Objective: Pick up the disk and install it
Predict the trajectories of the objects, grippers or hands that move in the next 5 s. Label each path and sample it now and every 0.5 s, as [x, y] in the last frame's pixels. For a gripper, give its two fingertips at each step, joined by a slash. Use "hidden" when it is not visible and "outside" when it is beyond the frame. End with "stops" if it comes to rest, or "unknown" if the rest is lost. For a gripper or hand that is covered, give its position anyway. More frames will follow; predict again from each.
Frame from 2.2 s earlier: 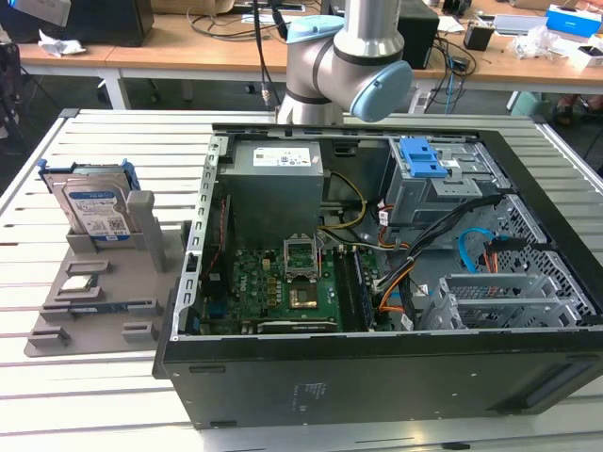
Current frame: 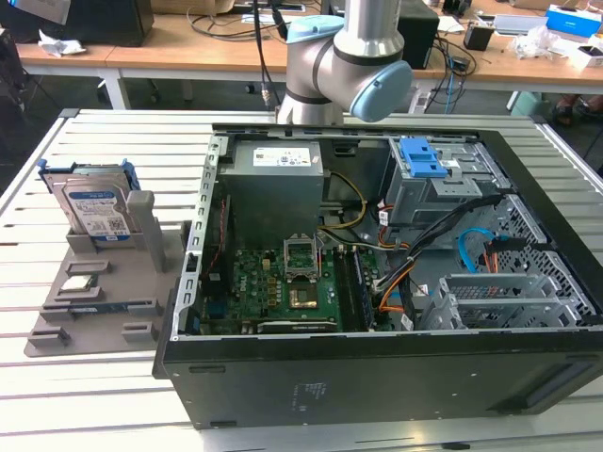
robot gripper: [0, 142]/[17, 125] [1, 143]/[20, 126] [4, 149]/[25, 129] [11, 161]/[31, 136] [16, 166]/[35, 140] [20, 170]/[38, 144] [24, 174]/[41, 147] [28, 179]/[44, 152] [36, 181]/[52, 154] [48, 182]/[62, 155] [58, 185]/[73, 161]

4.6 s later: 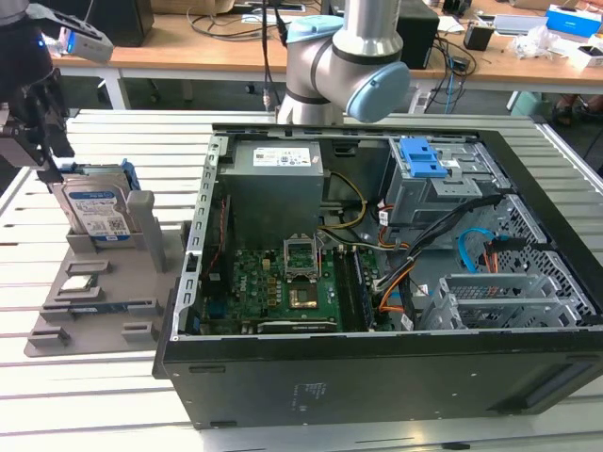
robot gripper: [51, 182]/[65, 155] [60, 186]/[74, 162] [67, 191]/[81, 169] [74, 196]/[87, 175] [79, 199]/[89, 179] [83, 203]/[92, 182] [85, 201]/[91, 185] stops

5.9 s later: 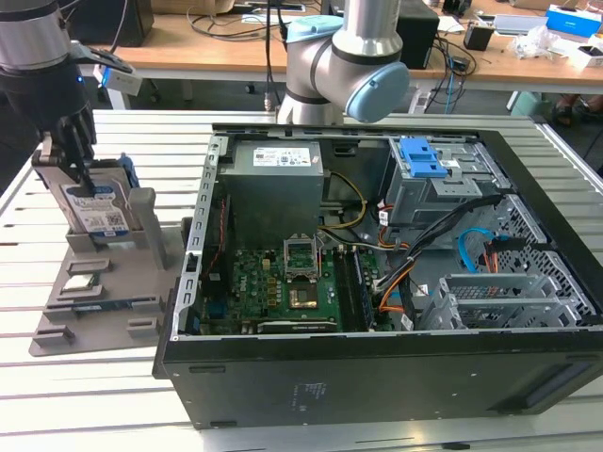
hard disk in blue caddy: [94, 198] [94, 196] [93, 195] [92, 193] [92, 191] [90, 189] [89, 186] [88, 182] [86, 179] [85, 176] [83, 173]
robot gripper: [85, 195]/[89, 183] [84, 193]/[88, 181] [83, 192]/[87, 180] [82, 190]/[86, 178] [81, 189]/[85, 176] [79, 185]/[83, 173] [77, 181]/[81, 169] [75, 177]/[79, 165] [73, 173]/[77, 161] [71, 170]/[75, 158] [69, 167]/[74, 155]

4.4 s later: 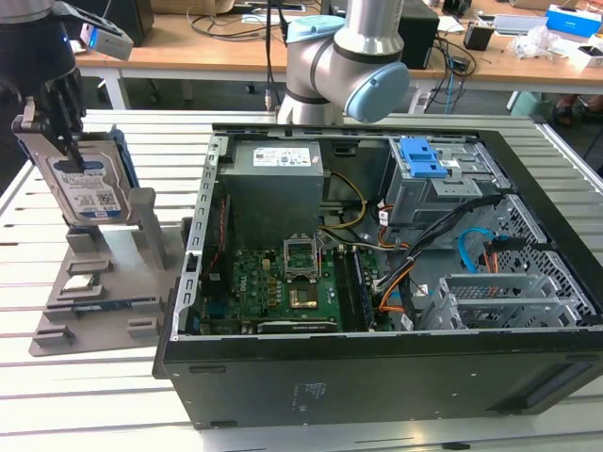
hard disk in blue caddy: [85, 176] [83, 173] [82, 170] [81, 167] [79, 163] [77, 158] [76, 154] [74, 151] [73, 148] [73, 145] [72, 143]
robot gripper: [72, 170]/[75, 158] [70, 168]/[74, 156] [68, 164]/[72, 152] [66, 160]/[71, 148] [64, 156]/[69, 144] [62, 152]/[66, 139] [60, 148]/[64, 135] [58, 144]/[63, 132] [57, 141]/[61, 129] [56, 138]/[60, 126] [54, 135]/[59, 123]

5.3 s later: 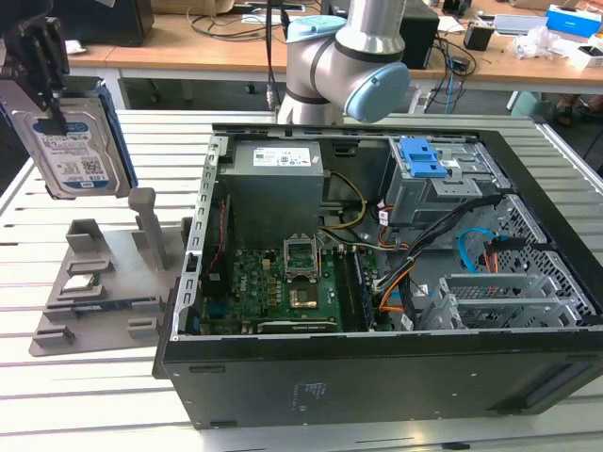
hard disk in blue caddy: [72, 141] [70, 137] [68, 132] [67, 127] [64, 120] [61, 113] [58, 106] [56, 100] [53, 94] [50, 88] [47, 80]
robot gripper: [54, 134]/[58, 121] [51, 129]/[56, 116] [48, 124]/[53, 111] [45, 119]/[51, 106] [42, 111]/[47, 99] [38, 103]/[43, 91] [35, 96]/[40, 84] [32, 90]/[37, 77] [28, 83]/[34, 71] [24, 76]/[30, 64] [20, 68]/[26, 56]

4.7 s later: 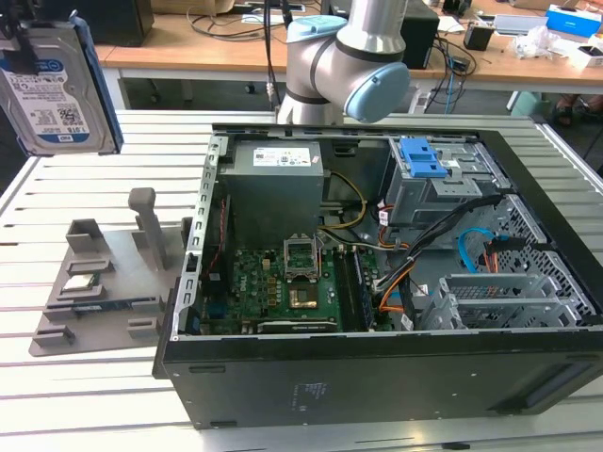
hard disk in blue caddy: [49, 85] [45, 77] [42, 68] [39, 60] [36, 51] [34, 43] [30, 34] [27, 29] [29, 27] [41, 28] [53, 28]
robot gripper: [23, 73]/[28, 61] [18, 65]/[24, 52] [13, 56]/[20, 43] [9, 46]/[16, 34] [5, 37]/[12, 25] [1, 27]/[8, 16] outside outside outside outside outside

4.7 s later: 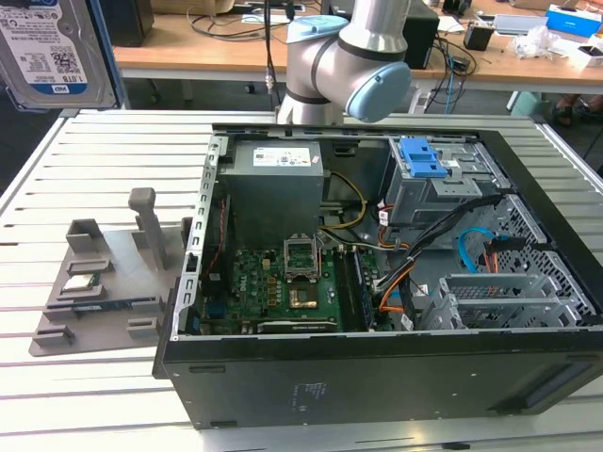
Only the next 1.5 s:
hard disk in blue caddy: [45, 28] [58, 28] [71, 29] [84, 29]

